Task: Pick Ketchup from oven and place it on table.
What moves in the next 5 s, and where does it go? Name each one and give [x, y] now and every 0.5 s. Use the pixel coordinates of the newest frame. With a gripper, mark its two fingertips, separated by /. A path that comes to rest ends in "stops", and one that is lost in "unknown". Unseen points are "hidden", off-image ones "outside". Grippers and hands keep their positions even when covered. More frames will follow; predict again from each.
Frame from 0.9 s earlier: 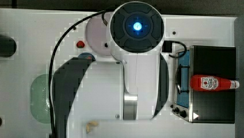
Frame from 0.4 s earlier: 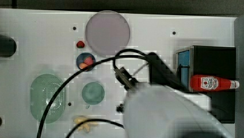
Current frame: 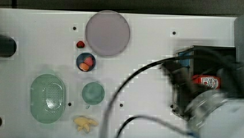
red ketchup bottle: [213, 83] [213, 83] [213, 83] [213, 82] [212, 82] [215, 83] [202, 64] [159, 50] hidden hidden hidden
gripper: [185, 99]/[169, 70] [215, 97]/[210, 73] [219, 95]/[217, 74] [212, 94]/[211, 74] [210, 91]/[210, 76] [212, 92]/[211, 78] [224, 82]/[220, 64] [166, 56]/[154, 38] [117, 69]/[105, 58] [131, 86]/[122, 76] [134, 84]/[126, 75]

